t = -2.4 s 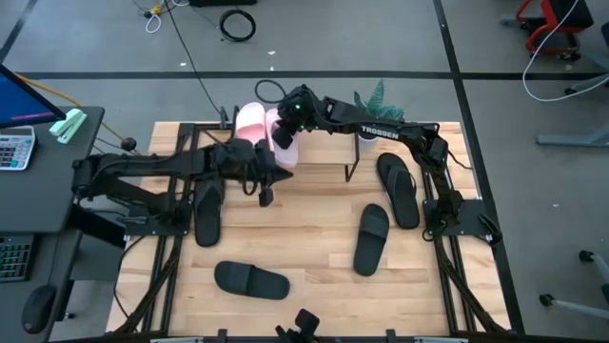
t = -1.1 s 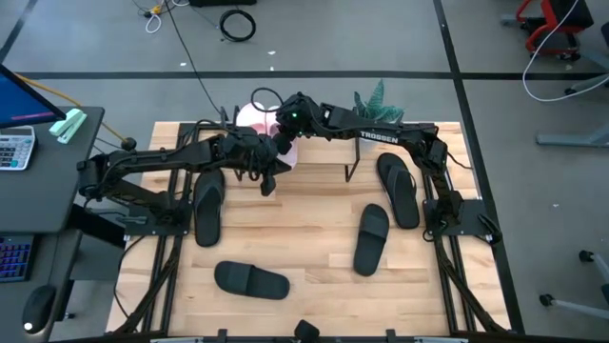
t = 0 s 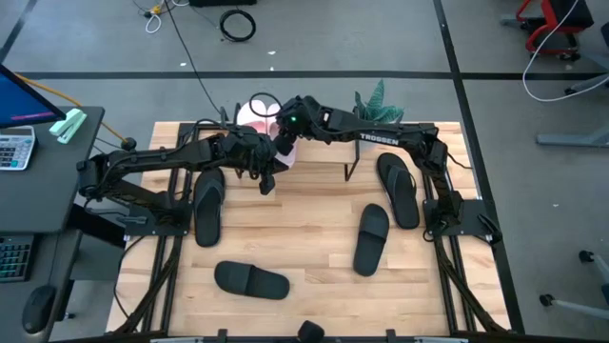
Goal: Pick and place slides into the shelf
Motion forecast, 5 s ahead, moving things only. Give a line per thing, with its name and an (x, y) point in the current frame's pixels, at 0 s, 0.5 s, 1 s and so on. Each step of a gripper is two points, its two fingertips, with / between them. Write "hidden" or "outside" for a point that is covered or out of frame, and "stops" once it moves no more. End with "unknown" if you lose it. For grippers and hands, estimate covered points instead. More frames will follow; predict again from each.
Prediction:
black slide sandal: (371, 239) (371, 239) (371, 239) (371, 239) (371, 239) (371, 239) (371, 239) (368, 240) (364, 241) (360, 242) (321, 200)
robot's left gripper: (288, 166)/(288, 166) (290, 168)/(290, 168) (288, 174)/(288, 175) (291, 180)/(291, 180) (288, 167)/(288, 167) (291, 195)/(291, 196) (242, 224)/(241, 226) (234, 240)/(234, 242) (232, 246)/(232, 247) stops
robot's right gripper: (279, 127)/(286, 119) (285, 128)/(291, 120) (300, 122)/(305, 114) (310, 149)/(310, 148) (311, 150)/(311, 150) (333, 188)/(333, 188) (355, 248)/(356, 246) (369, 245)/(373, 236) (381, 222)/(385, 213) (366, 225)/(367, 224) (329, 174)/(329, 174)

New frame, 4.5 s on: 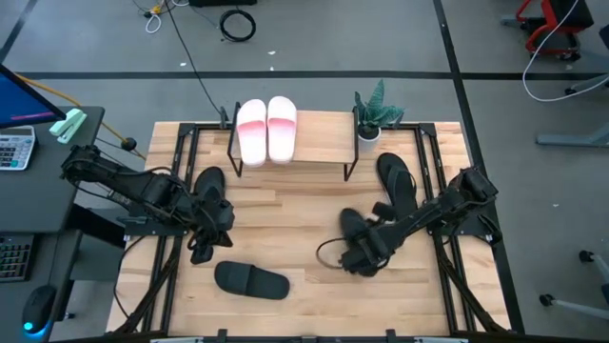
black slide sandal: (360, 242) (321, 200) (334, 130) (340, 127) (341, 130) stops
robot's left gripper: (232, 246)/(232, 247) (232, 246)/(232, 247) (232, 246)/(232, 246) (235, 241)/(235, 241) (235, 240)/(235, 241) (235, 240)/(235, 241) (235, 240)/(235, 241) (235, 240)/(235, 241) (235, 241)/(235, 241) (232, 254)/(232, 254) (242, 285)/(243, 286)
robot's right gripper: (366, 225)/(367, 224) (329, 174)/(329, 174) (349, 114)/(349, 114) (352, 113)/(352, 112) (354, 117)/(355, 116) (351, 119)/(353, 116) (351, 119)/(355, 113) (345, 127)/(350, 120) (346, 143)/(352, 136) (319, 224)/(321, 216) (313, 262)/(314, 253)

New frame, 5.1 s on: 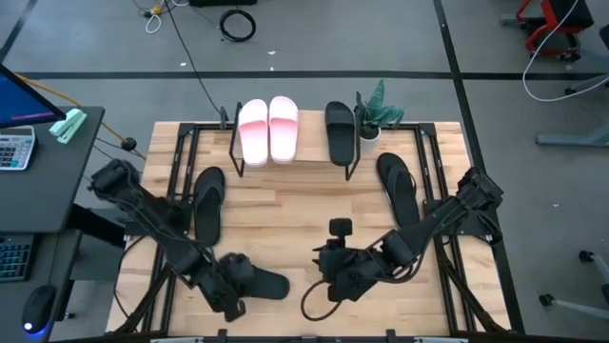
robot's left gripper: (250, 294)/(251, 296) (265, 293)/(265, 294) (287, 290)/(287, 290) (264, 289)/(264, 289) (260, 292)/(260, 292) (261, 284)/(265, 290) (241, 272)/(247, 278) (240, 274)/(243, 278) (236, 271)/(242, 277) (234, 269)/(241, 275) (229, 273)/(234, 277)
robot's right gripper: (313, 259)/(313, 250) (311, 255)/(312, 246) (314, 248)/(314, 240) (335, 236)/(335, 228) (336, 235)/(336, 227) (335, 234)/(336, 226) (334, 230)/(335, 222) stops

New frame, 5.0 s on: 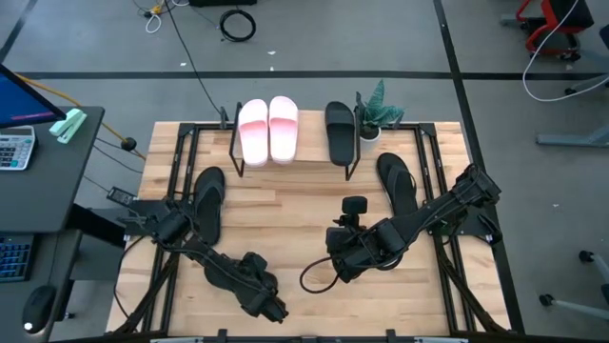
black slide sandal: (241, 276) (239, 276) (263, 243) (289, 208) (312, 171) (312, 139) (312, 127) (310, 126) (307, 128) stops
robot's left gripper: (230, 273)/(235, 277) (229, 278)/(230, 278) (249, 266)/(249, 266) (299, 226)/(299, 226) (312, 159)/(312, 159) (316, 122)/(316, 123) (316, 115)/(316, 115) (315, 113)/(315, 114) (307, 119)/(307, 123) (305, 123)/(305, 130) (306, 125)/(307, 133)
robot's right gripper: (333, 227)/(334, 219) (333, 227)/(334, 219) (341, 215)/(343, 207) (370, 242)/(373, 235) (382, 260)/(385, 253) (387, 266)/(389, 258) (388, 268)/(390, 260) (388, 269)/(391, 262) (382, 262)/(385, 255) stops

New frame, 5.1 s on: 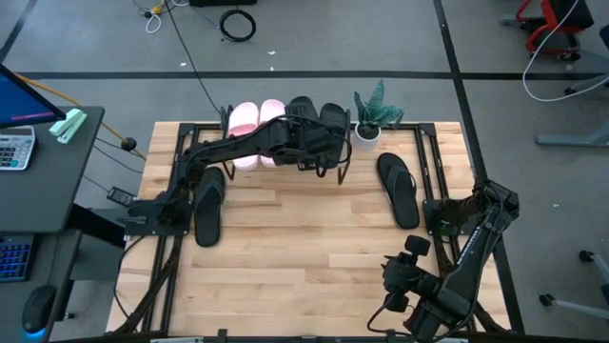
black slide sandal: (303, 131) (303, 131) (297, 129) (292, 129) (291, 135) stops
robot's left gripper: (307, 125)/(309, 133) (315, 131)/(315, 131) (313, 139)/(313, 139) (300, 143)/(300, 143) (292, 143)/(292, 143) (292, 141)/(292, 141) (293, 166)/(293, 167) (283, 234)/(283, 234) (267, 268)/(267, 270) (269, 265)/(269, 267) (271, 261)/(271, 263)
robot's right gripper: (382, 262)/(385, 255) (381, 261)/(384, 253) (381, 261)/(384, 253) (381, 262)/(384, 254) (381, 262)/(384, 254) (381, 262)/(384, 254) (376, 256)/(379, 249) (391, 222)/(396, 218) (397, 194)/(402, 191) (389, 188)/(395, 187) (379, 183)/(385, 181)

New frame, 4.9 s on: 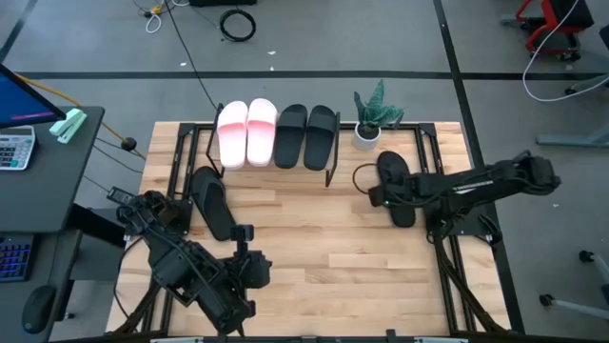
black flip-flop: (397, 189) (379, 210) (361, 231) (344, 252) (314, 220) (304, 216) (310, 229) (304, 232) (303, 231) (299, 222) (296, 215)
robot's left gripper: (271, 262)/(271, 263) (271, 262)/(271, 262) (261, 278)/(261, 279) (250, 292)/(250, 293) (253, 288)/(253, 288) (251, 291)/(251, 291) (251, 293)/(251, 293) (250, 292)/(250, 294) (248, 295)/(248, 297) stops
robot's right gripper: (384, 184)/(390, 182) (381, 182)/(382, 181) (367, 215)/(367, 215) (337, 251)/(337, 251) (301, 222)/(302, 221) (296, 220)/(298, 216) (303, 238)/(305, 233) (309, 243)/(310, 238) (321, 259)/(321, 259) (323, 254)/(323, 254) (318, 226)/(318, 226)

